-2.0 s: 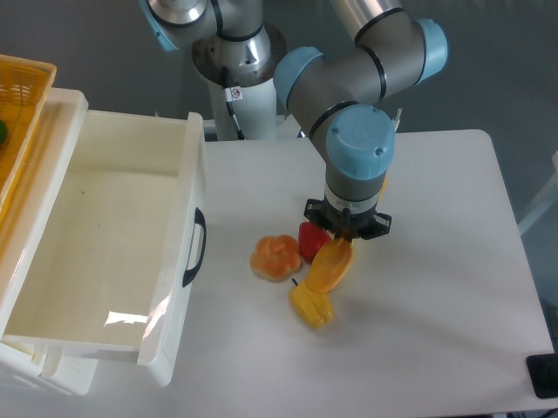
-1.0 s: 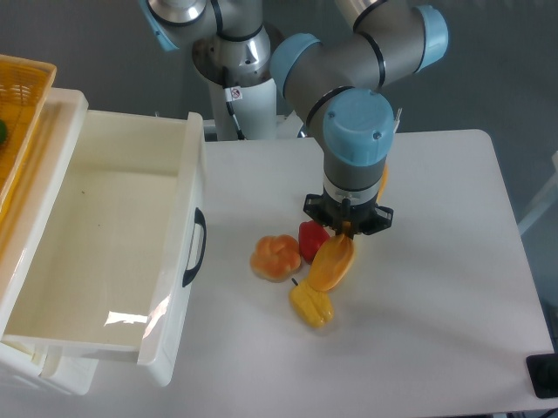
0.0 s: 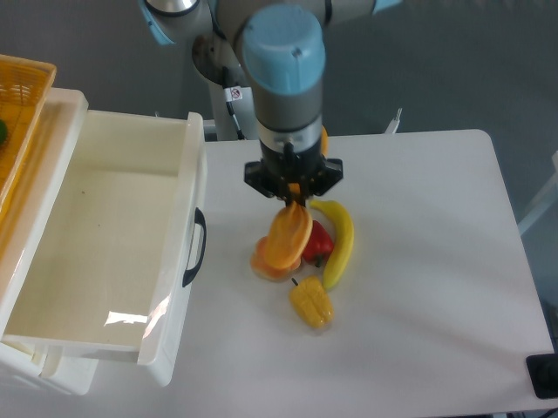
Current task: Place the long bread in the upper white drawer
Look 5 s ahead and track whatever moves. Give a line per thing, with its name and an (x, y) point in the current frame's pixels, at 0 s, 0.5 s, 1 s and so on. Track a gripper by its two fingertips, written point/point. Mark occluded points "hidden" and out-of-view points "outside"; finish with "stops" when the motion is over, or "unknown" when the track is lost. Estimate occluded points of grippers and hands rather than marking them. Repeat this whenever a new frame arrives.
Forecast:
long bread: (297, 195) (269, 178) (246, 171) (204, 177) (169, 182) (146, 184) (133, 189) (128, 190) (128, 192) (127, 193) (125, 195)
gripper: (298, 207)/(298, 207) (267, 182)/(267, 182) (243, 186)/(243, 186) (201, 194)/(201, 194) (170, 200)/(170, 200) (148, 200)/(148, 200) (134, 203)/(131, 203) (137, 203)/(120, 203) (143, 203)/(117, 203) (144, 203)/(115, 203) (145, 206)/(111, 206)

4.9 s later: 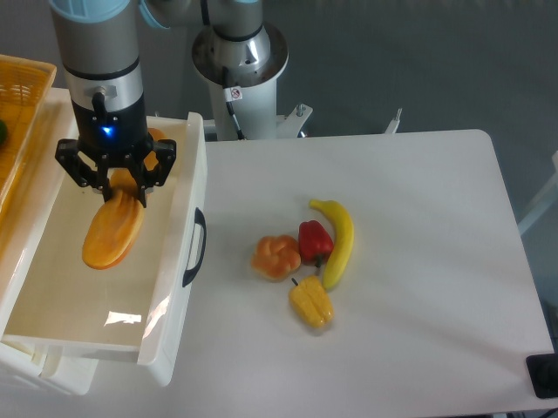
long bread: (126, 195) (121, 195) (111, 192) (110, 190) (107, 197) (102, 197) (106, 241) (133, 260) (142, 266) stops
gripper: (146, 205)/(112, 206) (143, 206)/(107, 206) (132, 203)/(93, 202) (134, 200)/(91, 200) (133, 197)/(88, 196) (129, 198)/(84, 197) (125, 189)/(79, 187) (129, 189)/(81, 187) (223, 199)/(181, 206) (289, 214)/(250, 225) (323, 245)/(287, 257)

